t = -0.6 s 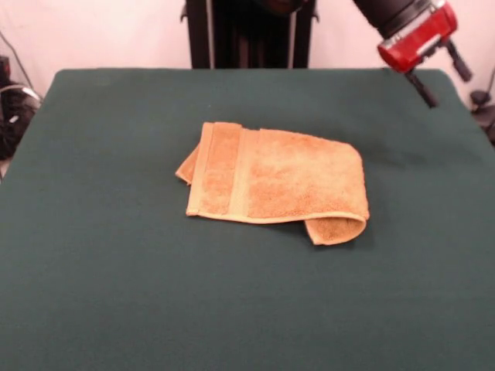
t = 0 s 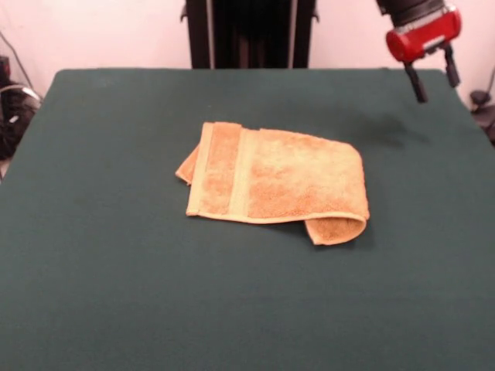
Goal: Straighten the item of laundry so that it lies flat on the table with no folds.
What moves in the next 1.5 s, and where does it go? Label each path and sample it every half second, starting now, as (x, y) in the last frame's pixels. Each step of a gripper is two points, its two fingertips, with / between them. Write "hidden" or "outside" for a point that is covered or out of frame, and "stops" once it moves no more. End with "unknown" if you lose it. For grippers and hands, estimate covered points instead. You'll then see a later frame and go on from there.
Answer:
gripper: (456, 88)/(432, 100) (429, 88)/(403, 98) (380, 98)/(353, 105) (346, 103)/(321, 107)

